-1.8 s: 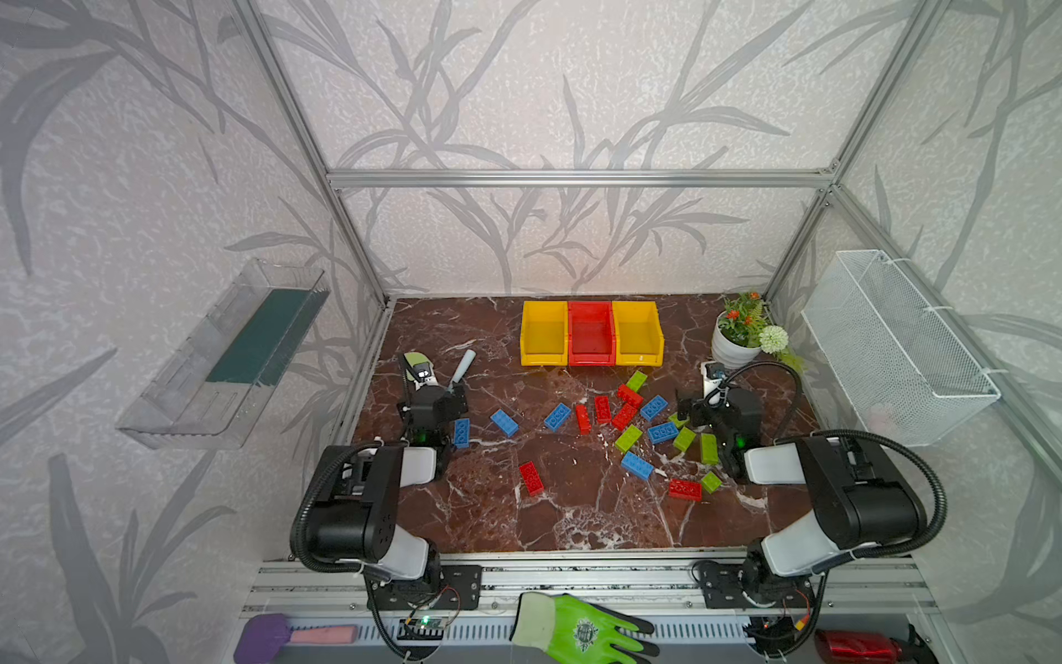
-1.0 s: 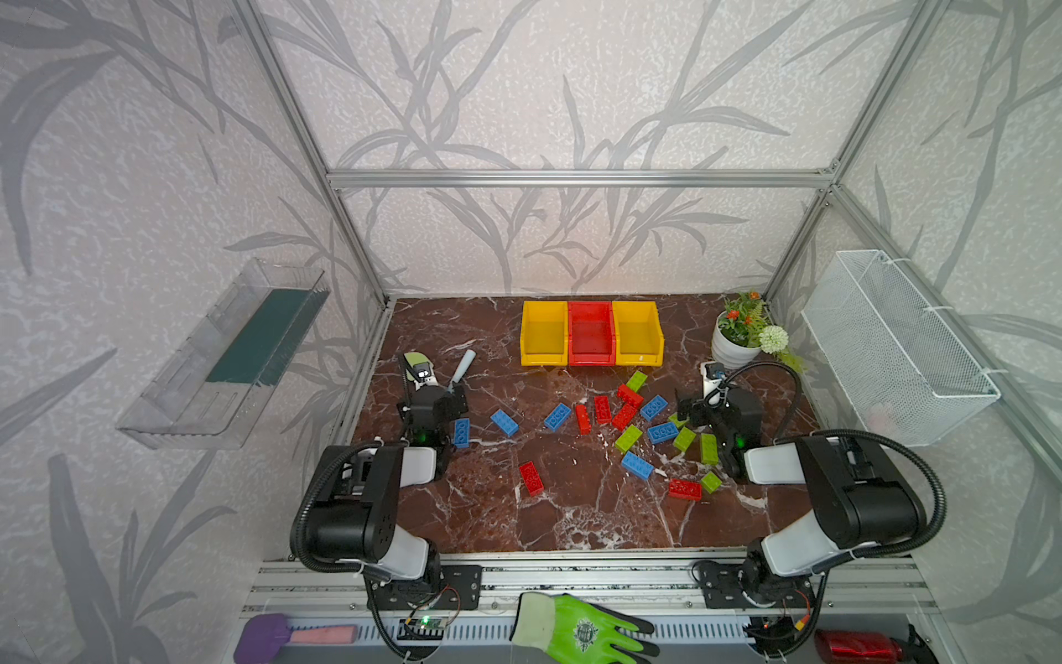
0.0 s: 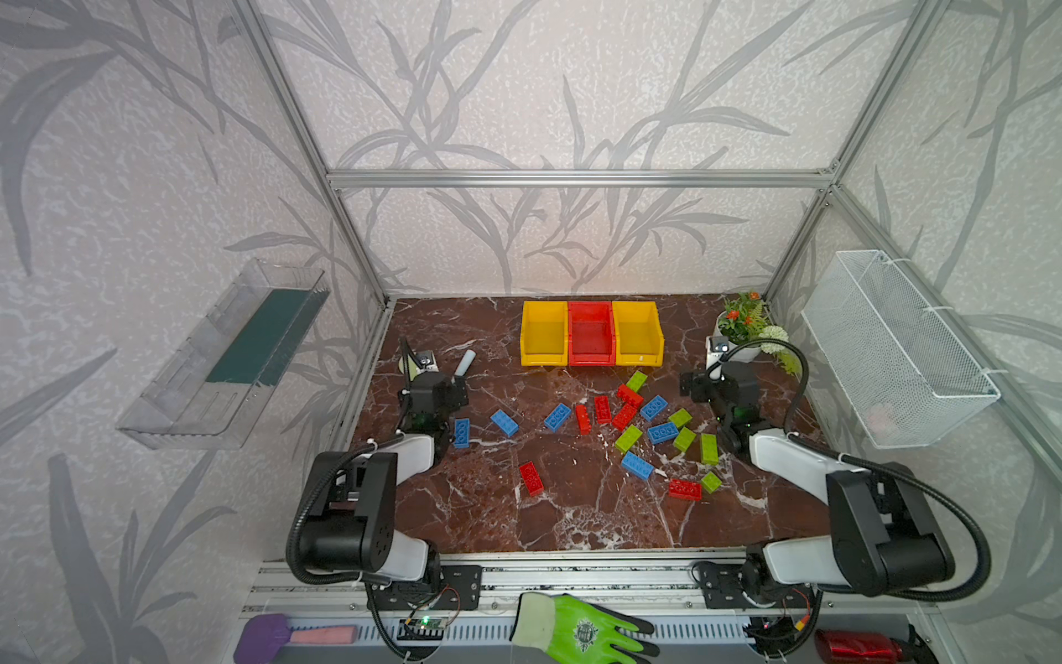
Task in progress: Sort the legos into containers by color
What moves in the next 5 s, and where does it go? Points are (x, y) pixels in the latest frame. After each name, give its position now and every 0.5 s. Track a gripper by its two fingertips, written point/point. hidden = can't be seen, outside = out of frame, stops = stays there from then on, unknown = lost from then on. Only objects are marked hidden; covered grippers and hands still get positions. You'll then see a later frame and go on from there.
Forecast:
green lego brick: (637, 380) (637, 380) (637, 380) hidden hidden hidden hidden hidden hidden (627, 339) (627, 339)
robot's left gripper: (415, 384)/(455, 377) (471, 363)/(511, 364) (503, 374)/(545, 378) (506, 378)/(548, 382) (505, 380)/(547, 384) (504, 381)/(547, 385) (507, 384)/(548, 390) (521, 369)/(563, 376) (528, 364)/(569, 371) stops
robot's right gripper: (685, 364)/(726, 361) (657, 371)/(697, 371) (633, 376)/(663, 379) (628, 375)/(655, 382) (625, 377)/(650, 384) (630, 378)/(646, 382) (634, 384)/(645, 385) (630, 347)/(641, 347) (630, 331)/(641, 331) (620, 326)/(637, 326) (635, 339)/(660, 340)

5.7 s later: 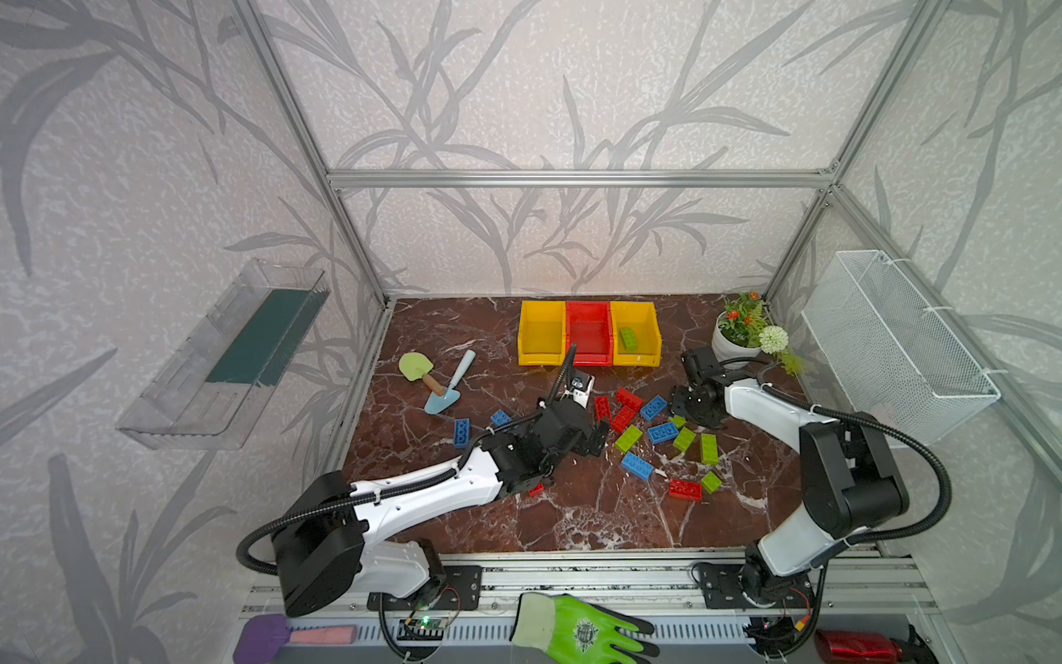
green lego brick: (679, 418) (679, 418) (680, 422) hidden (636, 339) stops
green lego brick: (709, 448) (709, 448) (709, 448) (709, 448) (709, 448) (709, 448) (709, 448) (709, 450) (705, 442) (701, 435) (666, 367)
robot's left gripper: (566, 400)/(606, 418) (560, 407)/(600, 425) (557, 403)/(597, 420) (549, 398)/(591, 413) (542, 382)/(584, 394) (541, 384)/(583, 395) (580, 409)/(619, 431) (594, 420)/(633, 445) (588, 419)/(628, 443) (580, 413)/(621, 434) (552, 395)/(593, 407)
robot's right gripper: (670, 408)/(697, 418) (669, 413)/(689, 423) (676, 411)/(687, 416) (650, 332)/(660, 335) (622, 322)/(635, 323) (635, 332)/(656, 334) (695, 417)/(722, 422) (701, 442)/(726, 450) (699, 450)/(721, 456) (697, 435)/(709, 439) (662, 352)/(673, 355)

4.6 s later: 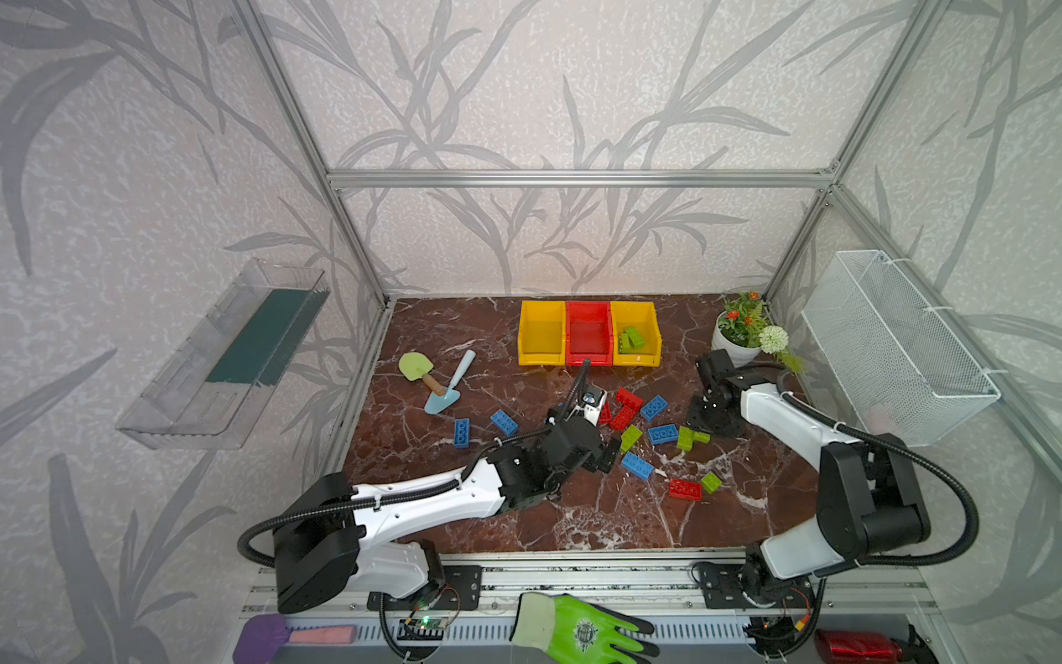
green lego brick: (700, 433) (657, 350) (634, 337) stops
green lego brick: (685, 438) (685, 438) (685, 438) (685, 438) (685, 438) hidden hidden hidden (684, 432) hidden (625, 329)
robot's left gripper: (577, 411)/(618, 432) (548, 390)/(590, 402) (543, 385)/(585, 395) (540, 388)/(583, 397) (567, 416)/(607, 433) (563, 423)/(604, 440) (557, 420)/(599, 437) (552, 417)/(594, 432) (550, 414)/(592, 428) (534, 394)/(576, 402) (530, 396)/(572, 404)
robot's right gripper: (695, 424)/(707, 427) (651, 343)/(662, 345) (626, 321)/(638, 323) (636, 340)/(656, 342) (677, 428)/(699, 431) (680, 439)/(702, 443) (676, 444)/(697, 448) (675, 435)/(687, 437) (667, 389)/(679, 390) (626, 317)/(636, 318) (628, 330)/(646, 331)

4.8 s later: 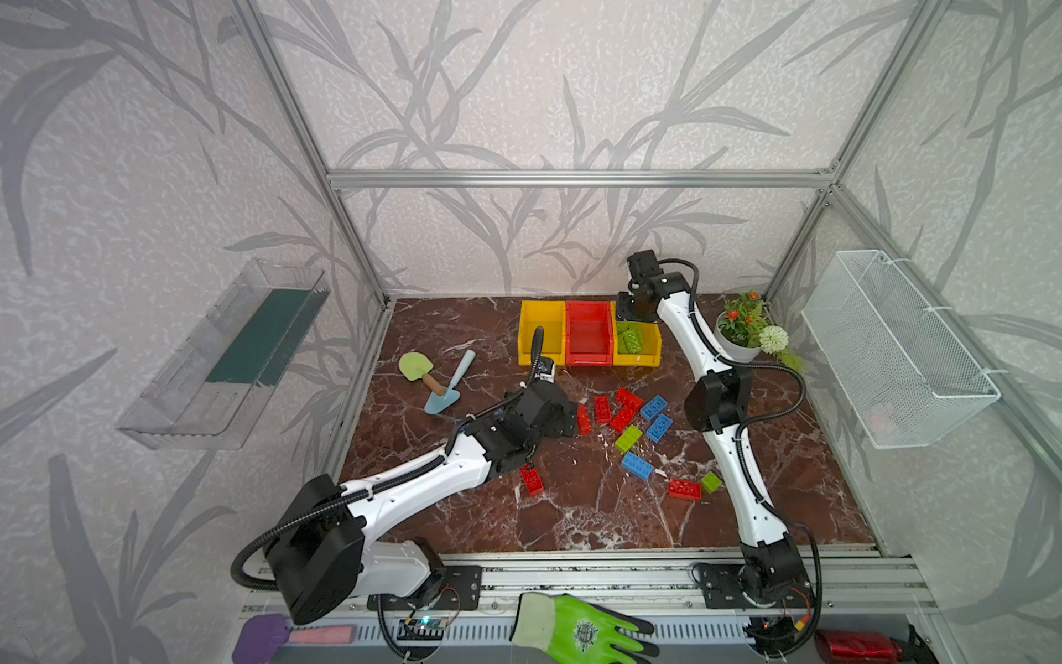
small green lego brick: (710, 481) (710, 481) (710, 481) (710, 481) (709, 483) hidden hidden hidden (624, 320) stops
robot's left gripper: (530, 397)/(571, 405) (534, 407)/(575, 415) (564, 427)/(603, 443) (563, 428)/(602, 443) (560, 429)/(599, 444) (555, 425)/(594, 440) (541, 417)/(582, 428) (526, 409)/(569, 416) (517, 414)/(560, 419) (515, 431)/(556, 436) (509, 434)/(550, 437)
robot's right gripper: (617, 313)/(634, 315) (660, 371)/(683, 373) (695, 465)/(724, 474) (698, 477)/(726, 491) (696, 473)/(719, 486) (692, 453)/(704, 459) (640, 343)/(650, 346) (616, 307)/(631, 310) (627, 340)/(646, 343) (627, 437)/(652, 438) (619, 440)/(644, 444)

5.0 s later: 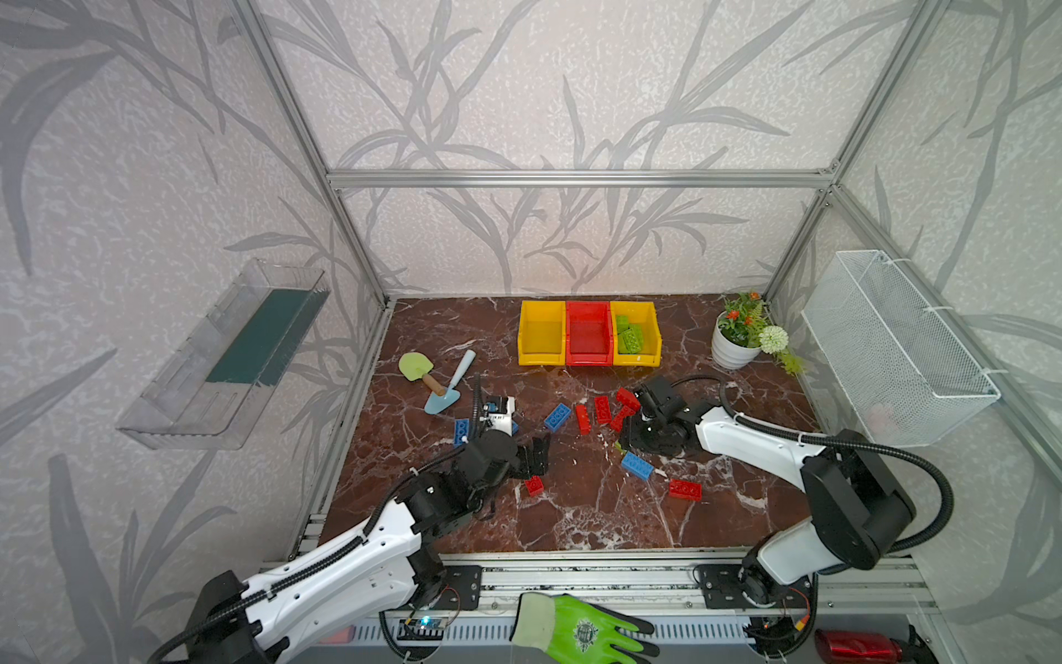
green lego brick: (626, 442) (626, 443) (620, 442) hidden hidden (639, 327) stops
robot's left gripper: (509, 434)/(550, 437) (505, 438)/(545, 441) (498, 441)/(538, 444) (498, 441)/(539, 444) (515, 421)/(557, 425) (515, 409)/(558, 411) (508, 406)/(552, 407) (500, 407)/(544, 404) (516, 405)/(554, 408) (521, 409)/(556, 417) (533, 404)/(560, 410)
robot's right gripper: (619, 440)/(644, 444) (615, 439)/(638, 443) (611, 435)/(623, 436) (620, 422)/(632, 422) (640, 336)/(652, 337) (626, 311)/(637, 311) (619, 318)/(645, 318) (629, 379)/(669, 376) (667, 441)/(707, 440) (658, 441)/(697, 439) (664, 421)/(700, 427)

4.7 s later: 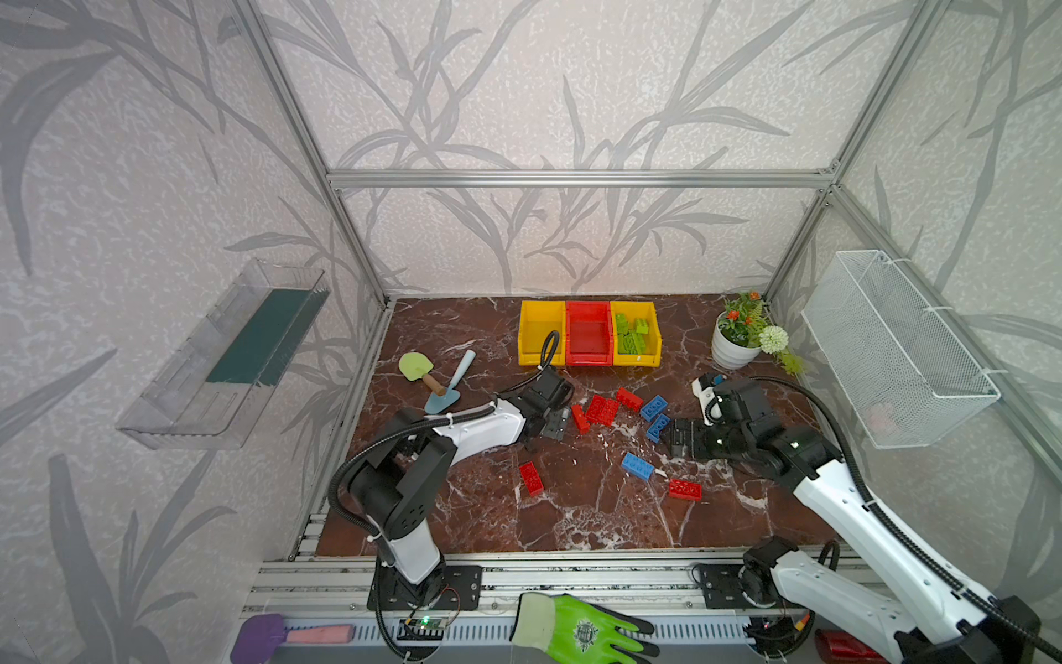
blue lego brick: hidden hidden (559, 410) hidden hidden hidden hidden hidden hidden hidden (581, 337)
robot's left gripper: (526, 412)/(557, 420) (537, 402)/(564, 408) (539, 412)/(564, 418) (545, 404)/(569, 411) (549, 408)/(567, 414) (548, 394)/(558, 397) (545, 320)/(555, 321) (540, 323)/(550, 323) (579, 313)/(589, 313) (577, 321)/(603, 321) (569, 331)/(596, 331)
robot's right gripper: (661, 435)/(699, 435) (660, 418)/(694, 425) (669, 415)/(703, 422) (671, 422)/(706, 430) (670, 424)/(704, 430) (669, 424)/(703, 430) (661, 415)/(694, 422) (654, 406)/(687, 414) (654, 407)/(687, 414) (662, 405)/(695, 413) (667, 409)/(701, 417)

